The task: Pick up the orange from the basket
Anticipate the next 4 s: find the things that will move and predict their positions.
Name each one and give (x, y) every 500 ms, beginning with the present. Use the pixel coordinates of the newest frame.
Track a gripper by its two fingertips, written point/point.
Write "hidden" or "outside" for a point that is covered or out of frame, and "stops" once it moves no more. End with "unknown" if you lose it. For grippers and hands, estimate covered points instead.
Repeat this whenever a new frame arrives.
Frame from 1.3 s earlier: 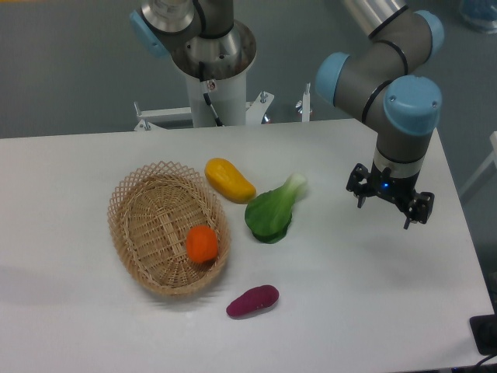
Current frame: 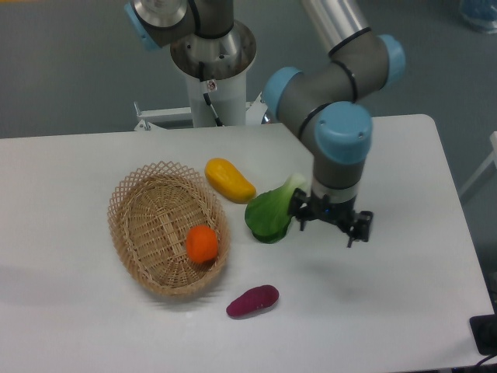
orange: (202, 244) (202, 244) (202, 244) (202, 244) (200, 244) (202, 245) (209, 246) (249, 239) (315, 225)
gripper: (350, 242)/(306, 227) (293, 251)/(252, 236) (235, 242)/(195, 228) (225, 240)/(186, 228) (219, 241)/(184, 229) (210, 240)/(191, 234) (212, 239)/(193, 234) (252, 239)/(231, 235) (324, 222)/(304, 217)

